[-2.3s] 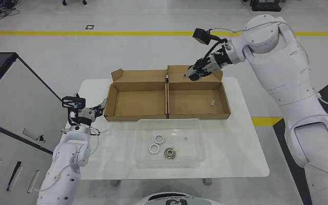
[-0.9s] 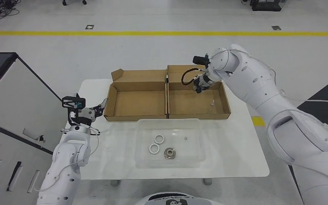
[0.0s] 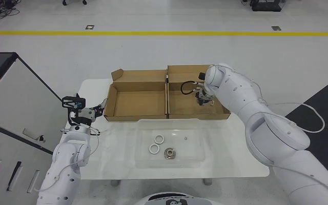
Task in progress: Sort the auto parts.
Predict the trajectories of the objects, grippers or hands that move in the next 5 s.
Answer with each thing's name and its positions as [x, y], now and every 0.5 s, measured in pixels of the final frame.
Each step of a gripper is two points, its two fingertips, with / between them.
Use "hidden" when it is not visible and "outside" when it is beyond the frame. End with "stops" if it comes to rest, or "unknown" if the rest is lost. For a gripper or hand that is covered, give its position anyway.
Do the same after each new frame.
robot's right gripper: [200, 103]/[200, 103] [201, 104]/[201, 104] [193, 97]/[210, 102] [187, 86]/[211, 87] [185, 85]/[209, 84] [175, 89]/[194, 75] [180, 121]/[191, 95] [181, 142]/[188, 112] [179, 149]/[183, 118] [184, 154]/[187, 125] [185, 154]/[188, 132]

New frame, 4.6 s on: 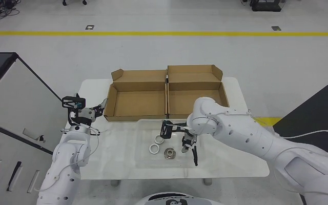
robot's right gripper: [184, 155]/[187, 126] [185, 152]/[188, 134] [182, 146]/[185, 133] [185, 144]/[187, 131] [185, 143]/[187, 134] [186, 141]/[187, 135] [187, 141]/[188, 137] [186, 138]/[186, 138] [185, 137]/[185, 136] [185, 134]/[185, 134] [186, 126]/[186, 126]

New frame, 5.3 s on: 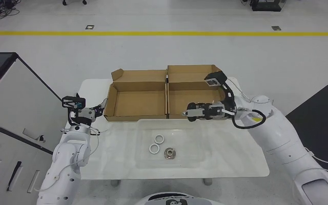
small silver bolt: [184, 113] [209, 106] [247, 100] [270, 92] [239, 79] [227, 83] [240, 73] [228, 77] [237, 78] [247, 73] [232, 71]
robot's right gripper: [184, 114]/[184, 114] [206, 107]/[206, 107] [227, 113]/[226, 113] [274, 89]/[273, 90] [229, 82]/[228, 82] [228, 86]/[228, 86] [253, 69]/[252, 69] [214, 85]/[213, 85] [235, 81]/[234, 81] [243, 78]/[242, 78] [243, 78]/[242, 78]

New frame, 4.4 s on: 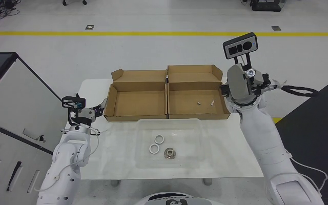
small silver bolt: [250, 73] [235, 72] [219, 71] [206, 74] [198, 76] hidden hidden hidden hidden hidden hidden
robot's right gripper: [243, 78]/[242, 78] [243, 78]/[242, 78] [221, 73]/[220, 74] [208, 74]/[208, 74] [200, 79]/[200, 79] [200, 89]/[200, 88] [199, 91]/[200, 90] [203, 94]/[203, 93] [201, 100]/[201, 100] [200, 103]/[202, 103] [190, 99]/[212, 95]

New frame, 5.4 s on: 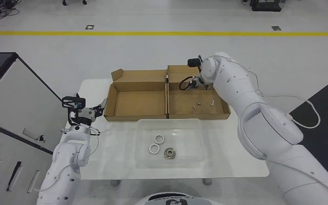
robot's left gripper: [75, 95]/[108, 99] [75, 95]/[108, 99] [75, 95]/[108, 99] [75, 95]/[108, 99] [75, 95]/[108, 99] [110, 85]/[137, 103] [135, 93]/[155, 119] [154, 108]/[167, 139] [162, 122]/[172, 152] [163, 125]/[173, 154] [164, 125]/[173, 154]
robot's right gripper: [184, 89]/[208, 85] [185, 79]/[203, 76] [202, 95]/[209, 90] [223, 101]/[222, 101] stops

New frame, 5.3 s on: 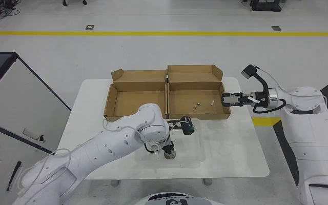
round metal flange: [170, 153] [170, 155] [170, 155] [170, 155] [170, 154] [171, 152] [171, 152] [171, 152] [173, 150] [174, 147] [175, 141]
robot's left gripper: [165, 128]/[173, 158] [170, 133]/[175, 164] [168, 135]/[173, 160] [166, 140]/[169, 161] [167, 146]/[169, 158] [169, 142]/[172, 156] [169, 144]/[171, 156] [169, 145]/[171, 156] [171, 147]/[172, 150] [173, 143]/[174, 146] [174, 138]/[174, 141]

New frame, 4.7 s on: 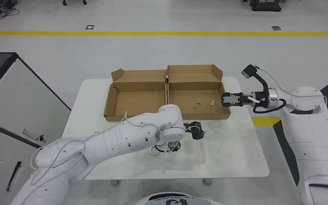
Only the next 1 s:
round metal flange: [174, 146] [176, 138] [178, 129]
robot's left gripper: [173, 143]/[174, 146] [173, 136]/[174, 139] [178, 125]/[178, 128]

